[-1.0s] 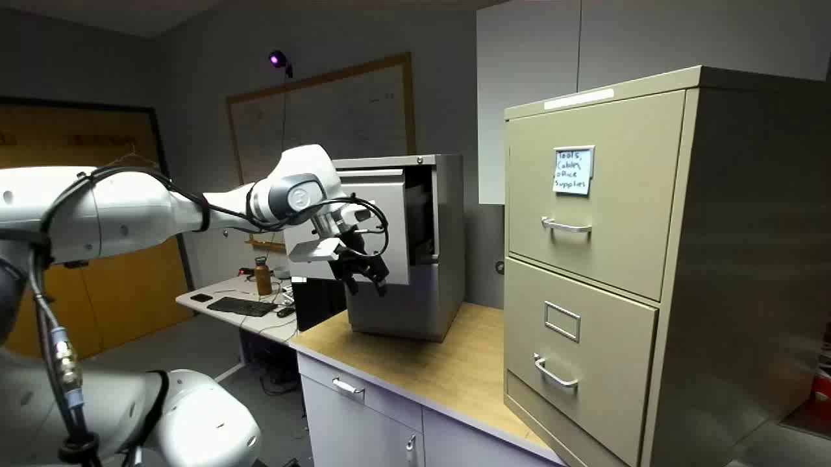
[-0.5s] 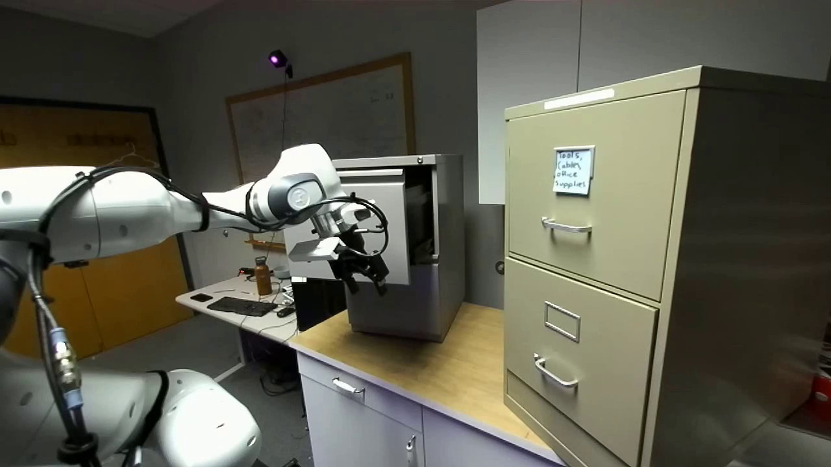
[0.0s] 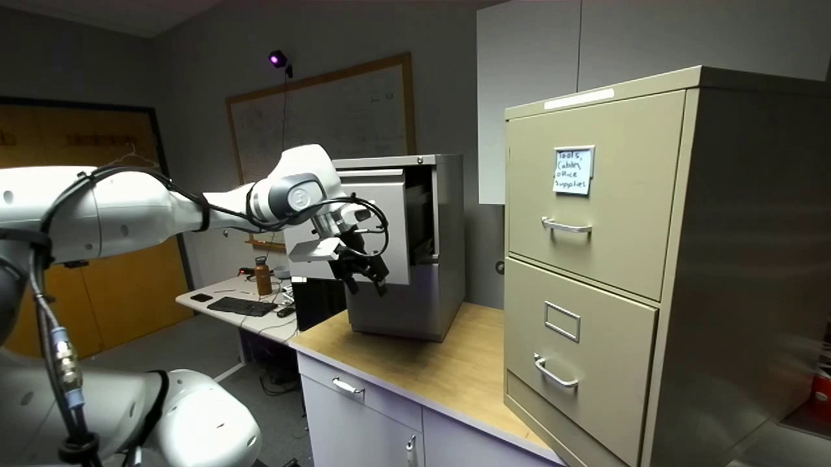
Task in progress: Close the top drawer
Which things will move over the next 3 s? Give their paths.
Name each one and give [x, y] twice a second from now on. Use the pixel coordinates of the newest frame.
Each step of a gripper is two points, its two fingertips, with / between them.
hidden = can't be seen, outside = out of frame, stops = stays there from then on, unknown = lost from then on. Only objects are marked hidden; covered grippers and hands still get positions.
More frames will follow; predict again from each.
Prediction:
gray cabinet drawer: [353, 226] [353, 226] [353, 226] [356, 225] [364, 221] [373, 217] [378, 214]
gripper: [384, 292]/[357, 291] [383, 273]/[357, 275] [371, 237]/[358, 239] [359, 218]/[358, 218] [356, 206]/[354, 206] [358, 199]/[356, 199] [367, 193]/[365, 193]

